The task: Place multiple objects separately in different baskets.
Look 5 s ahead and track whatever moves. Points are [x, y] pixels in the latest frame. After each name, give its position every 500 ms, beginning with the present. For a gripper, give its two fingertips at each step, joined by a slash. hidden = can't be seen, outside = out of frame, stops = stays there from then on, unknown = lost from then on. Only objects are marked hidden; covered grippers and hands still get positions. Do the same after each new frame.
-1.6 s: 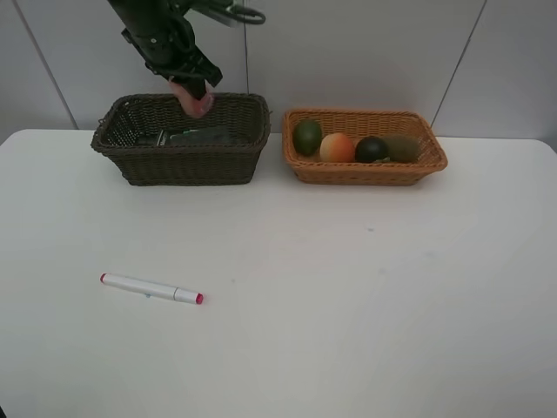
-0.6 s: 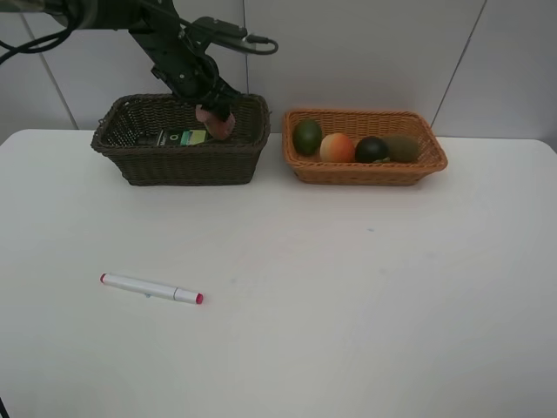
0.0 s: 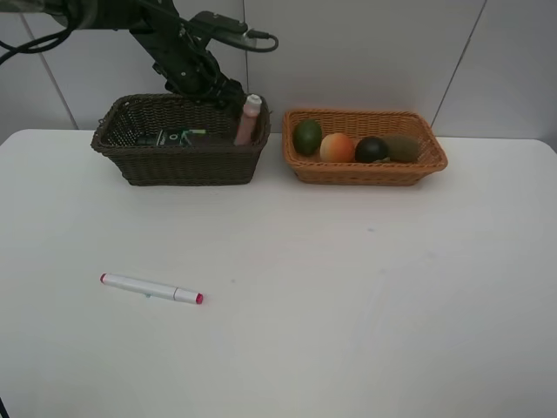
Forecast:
pink bottle with white cap: [247, 124] [241, 124] [236, 125] stops
black robot gripper: [238, 117]/[211, 109] [218, 113]/[185, 101] [198, 110]/[159, 93] [172, 162]/[133, 141] [94, 292]/[115, 233] [112, 295]/[133, 243] [124, 313]/[143, 262] [136, 319]/[153, 272] [143, 314]/[155, 276] [145, 306]/[153, 284] [147, 301]/[151, 290]

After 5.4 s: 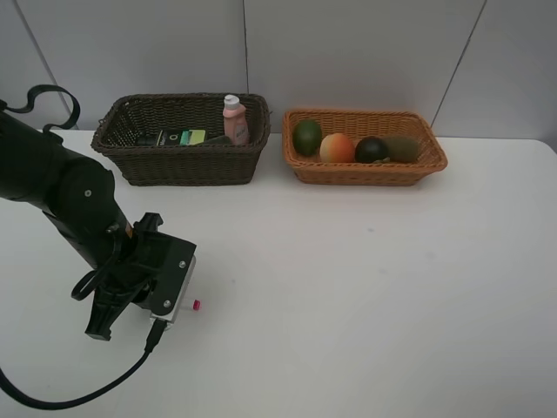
white marker with pink ends: [149, 295] [152, 277] [167, 180] [159, 109] [176, 97] [182, 107] [185, 120] [187, 132] hidden hidden hidden
black robot gripper: [147, 301]/[151, 290] [151, 283]/[154, 272] [173, 185]/[165, 175] [165, 120]/[155, 109] [183, 106]/[173, 96] [192, 110]/[180, 101] [198, 115]/[184, 107] [204, 120]/[188, 112] [203, 108]/[183, 103] [191, 63]/[168, 59] outside

